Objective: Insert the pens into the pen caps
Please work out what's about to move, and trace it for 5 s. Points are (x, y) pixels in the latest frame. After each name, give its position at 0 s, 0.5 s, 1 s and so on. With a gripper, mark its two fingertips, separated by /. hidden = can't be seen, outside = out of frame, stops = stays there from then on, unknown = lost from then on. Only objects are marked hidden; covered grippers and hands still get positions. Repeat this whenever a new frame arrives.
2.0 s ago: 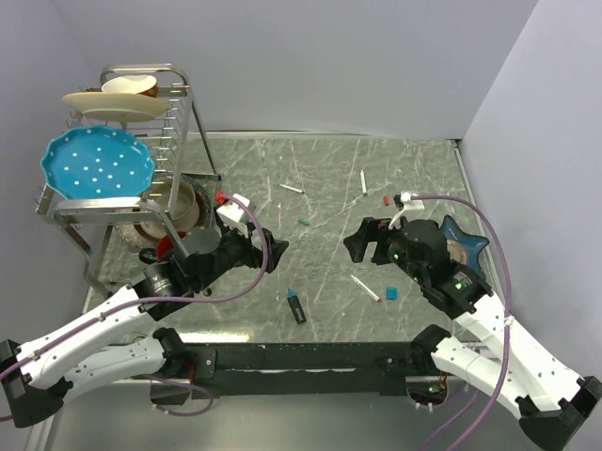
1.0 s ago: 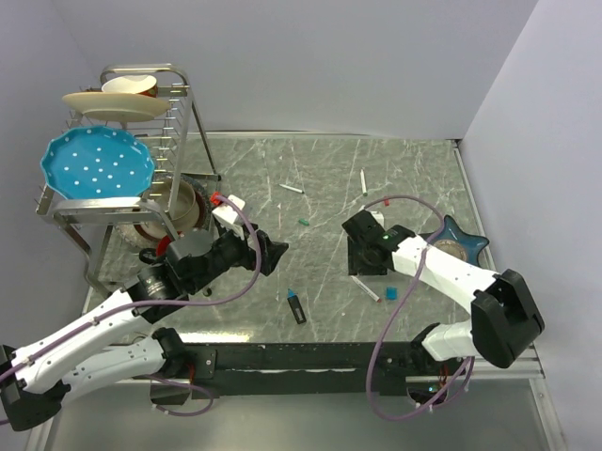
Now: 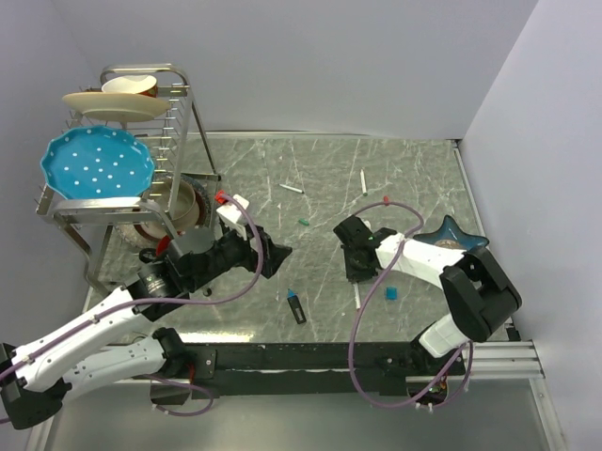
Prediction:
white pen with red tip: (357, 292) (345, 272) (337, 265) (333, 266) (327, 259) (293, 228) (283, 232) stops
small red pen cap: (386, 200) hidden (386, 200) (386, 200) (386, 200) hidden (386, 200) (385, 200) (385, 201) (380, 205) (373, 209)
robot's left gripper: (264, 229)/(291, 248) (283, 244)/(304, 253) (316, 270)/(330, 276) (332, 272)/(339, 277) (335, 271)/(335, 271) (297, 241)/(298, 241) (284, 243)/(285, 244) stops
robot's right gripper: (355, 280)/(357, 279) (346, 254)/(349, 254) (339, 242)/(341, 242) (336, 246)/(338, 246) (338, 242)/(349, 243) (383, 197)/(398, 202) (387, 187)/(398, 189) (387, 195)/(397, 197) (379, 196)/(388, 198) (372, 205)/(381, 205) (364, 210)/(376, 209)

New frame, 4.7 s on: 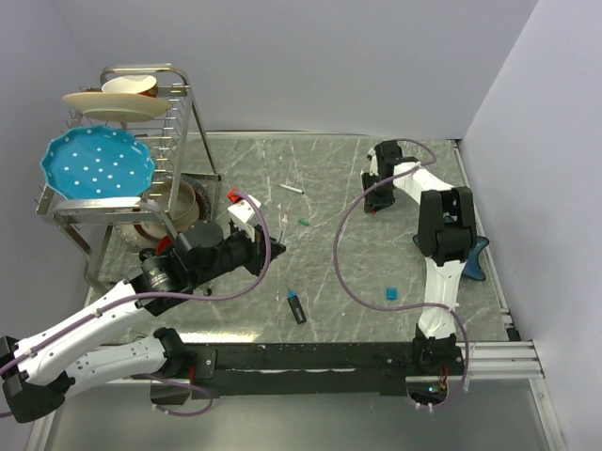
small red pen cap: (373, 210) (373, 209) (361, 213) (348, 218) (341, 222) (339, 222) (338, 222) (339, 224) stops
robot's right gripper: (366, 210)/(375, 210) (363, 210)/(375, 209) (354, 212)/(365, 210) (336, 221)/(346, 216) (328, 226)/(340, 219) (326, 224)/(337, 218) (320, 227)/(331, 220) (324, 231)/(336, 225) (333, 222)/(346, 219) (337, 223)/(348, 220) (339, 226)/(346, 224)

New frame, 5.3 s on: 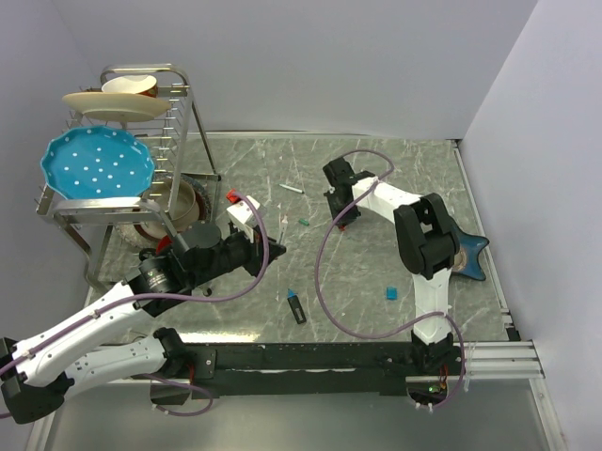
white pen with red tip: (281, 234) (292, 251) (301, 265) (304, 270) (309, 273) stops
small red pen cap: (341, 227) (341, 241) (339, 254) (332, 252) (323, 249) (318, 249) stops
robot's left gripper: (283, 246)/(284, 247) (294, 257)/(295, 257) (303, 279)/(303, 280) (305, 284)/(306, 284) (312, 286)/(312, 287) stops
robot's right gripper: (340, 226)/(343, 225) (339, 234)/(342, 234) (339, 251)/(342, 251) (335, 250)/(337, 250) (322, 241)/(324, 241) (318, 242)/(320, 242) (317, 242)/(319, 243) (318, 241)/(320, 241) (316, 242)/(318, 242) (316, 249)/(318, 249) (318, 245)/(321, 245)

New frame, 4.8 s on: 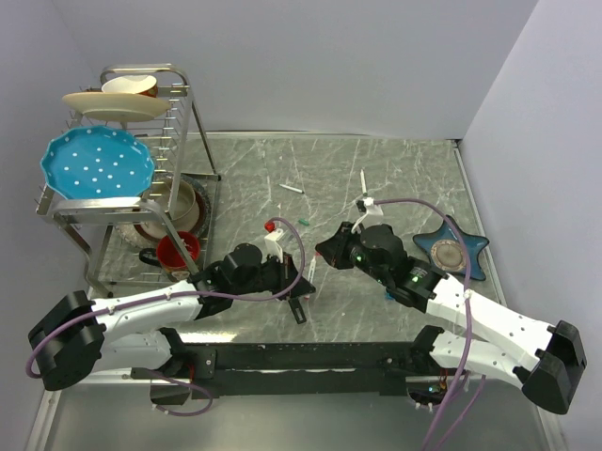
white pen with red tip: (311, 276) (312, 276) (312, 276) (312, 276) (314, 277) (317, 272) (313, 258) (306, 266) (305, 269) (307, 272) (311, 275)
small red pen cap: (318, 252) (317, 251) (317, 250) (316, 250) (317, 254) (321, 248) (316, 233) (308, 243) (307, 246) (310, 249) (314, 253)
robot's left gripper: (313, 288)/(314, 288) (314, 289)/(315, 289) (314, 289)/(315, 289) (314, 289)/(314, 289) (314, 290)/(315, 290) (323, 280)/(323, 280) (317, 267)/(317, 268) (309, 276)/(310, 276) (308, 276)/(308, 277) (311, 279)/(312, 280) (313, 281)/(314, 282)
robot's right gripper: (319, 246)/(321, 246) (318, 245)/(320, 245) (317, 242)/(320, 242) (316, 245)/(319, 244) (314, 254)/(316, 254) (315, 253)/(323, 251) (313, 238)/(331, 233) (300, 227)/(317, 219) (300, 232)/(309, 227) (306, 242)/(309, 241) (311, 248)/(313, 246)

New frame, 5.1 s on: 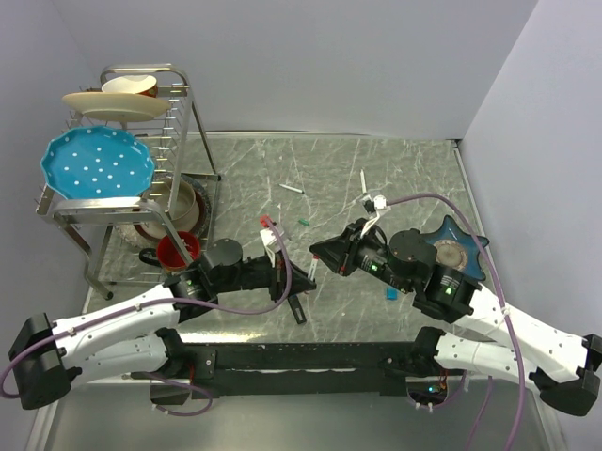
white pen with red tip: (311, 275) (315, 277) (312, 279) (302, 279) (301, 280) (293, 236) (306, 237) (317, 254) (324, 261) (333, 261) (338, 260)
small red pen cap: (315, 254) (319, 257) (317, 259) (307, 260) (306, 261) (291, 214) (304, 215) (315, 234) (321, 242) (330, 242) (334, 242)
robot's left gripper: (314, 281)/(315, 282) (316, 283)/(317, 283) (313, 286)/(314, 286) (303, 285)/(304, 286) (302, 285)/(302, 286) (299, 244)/(299, 245) (307, 237)/(308, 237) (322, 270)/(323, 270) (318, 269)/(327, 267) (301, 257)/(319, 253) (273, 275)/(295, 268)
robot's right gripper: (312, 248)/(314, 247) (316, 254)/(318, 253) (312, 258)/(315, 257) (302, 260)/(305, 259) (301, 261)/(303, 260) (300, 276)/(311, 272) (308, 282)/(324, 277) (320, 284)/(336, 279) (323, 285)/(339, 281) stops

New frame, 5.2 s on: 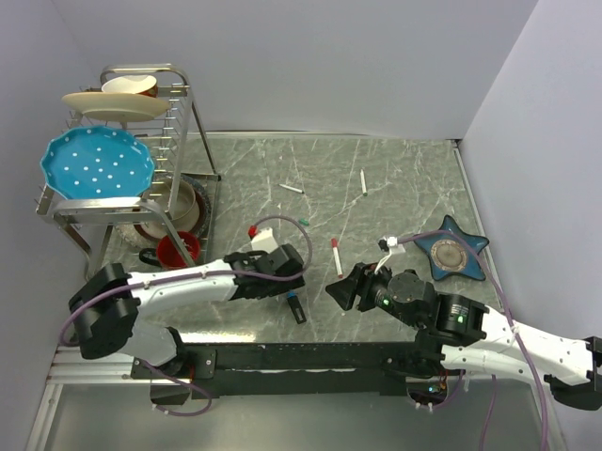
black highlighter with blue tip: (296, 306) (296, 306) (295, 307) (291, 304) (288, 288) (291, 280) (295, 282) (299, 283) (301, 283) (303, 283) (307, 283)
robot's left gripper: (273, 287)/(299, 279) (281, 299)/(304, 292) (286, 304)/(303, 300) (287, 304)/(296, 302) (284, 283)/(293, 281) (283, 271)/(291, 270) (292, 274)/(299, 277) (300, 274)/(306, 279) (302, 274)/(308, 279) (303, 273)/(309, 278) (302, 276)/(313, 289)
robot's right gripper: (327, 287)/(344, 283) (330, 286)/(347, 282) (332, 286)/(349, 282) (334, 286)/(351, 282) (331, 280)/(345, 279) (306, 292)/(321, 286) (315, 261)/(330, 260) (307, 262)/(320, 261) (304, 263)/(307, 263) (306, 262)/(306, 262) (312, 258)/(312, 258)

